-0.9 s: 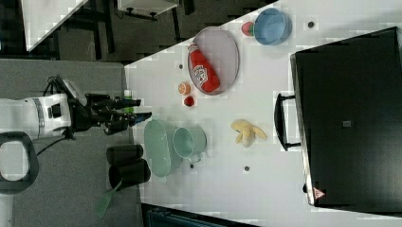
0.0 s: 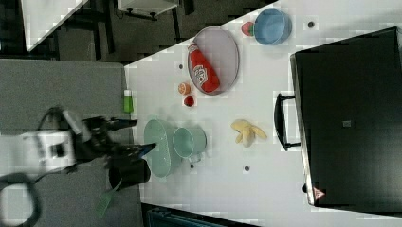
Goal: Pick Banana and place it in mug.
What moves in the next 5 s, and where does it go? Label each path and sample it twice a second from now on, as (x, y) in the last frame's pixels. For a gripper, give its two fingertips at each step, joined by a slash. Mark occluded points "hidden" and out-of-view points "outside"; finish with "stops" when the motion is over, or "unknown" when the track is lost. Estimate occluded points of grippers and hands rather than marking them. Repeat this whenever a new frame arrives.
yellow peeled plush banana: (247, 132) (247, 132) (247, 132) (246, 132) (237, 132) (228, 132) (216, 132) (176, 136) (146, 140) (150, 145) (160, 145)
robot gripper: (136, 123)/(156, 145) (175, 125)/(186, 140) (214, 128)/(216, 135) (247, 130)/(242, 131) (241, 131)/(237, 132) (236, 132)/(232, 133) (227, 134)/(223, 134) (188, 138)/(184, 138) (159, 142)/(155, 143) (161, 147)/(157, 147) (167, 149)/(162, 148)

